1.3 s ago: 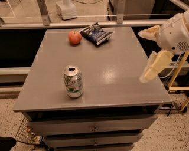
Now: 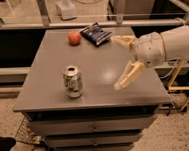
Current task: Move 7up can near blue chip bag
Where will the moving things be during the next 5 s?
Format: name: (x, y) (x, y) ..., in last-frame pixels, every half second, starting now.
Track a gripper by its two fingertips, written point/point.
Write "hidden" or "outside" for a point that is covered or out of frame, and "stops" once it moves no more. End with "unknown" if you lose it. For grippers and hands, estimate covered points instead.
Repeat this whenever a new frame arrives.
7up can: (73, 82) (73, 82) (73, 82) (73, 82) (73, 82) (73, 82) (73, 82) (72, 82) (72, 82) (72, 80) (74, 75)
robot gripper with yellow fingers: (112, 39)/(116, 87) (106, 44)/(107, 89) (100, 50)/(98, 91) (94, 54)/(91, 93) (88, 56)/(85, 95) (81, 58)/(79, 95) (73, 62)/(71, 90) (66, 65)/(64, 86) (63, 66)/(61, 83) (63, 64)/(61, 80) (64, 59)/(63, 75)

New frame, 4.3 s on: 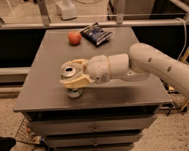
7up can: (71, 82) (73, 77) (82, 58) (95, 36) (110, 24) (120, 16) (119, 14) (118, 13) (120, 14) (122, 19) (120, 25)
robot gripper with yellow fingers: (62, 66)/(61, 82) (64, 61)/(63, 76) (72, 40)/(71, 56) (86, 18)/(84, 32) (103, 8)/(100, 17) (113, 1)/(111, 7) (112, 0)/(110, 6) (112, 0)/(110, 5) (115, 0)/(112, 6) (118, 5)/(115, 13) (117, 13)/(113, 20)

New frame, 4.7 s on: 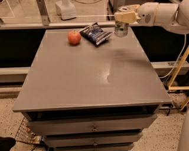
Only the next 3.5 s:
7up can: (122, 22) (119, 27) (117, 30) (117, 32) (118, 34) (118, 35) (117, 35) (116, 36)
robot gripper with yellow fingers: (119, 9)/(115, 16) (116, 15)/(112, 22) (115, 19)/(111, 25) (114, 21)/(110, 28) (114, 23)/(110, 30) (114, 24)/(111, 31) (113, 24)/(110, 31) (112, 24)/(109, 32)

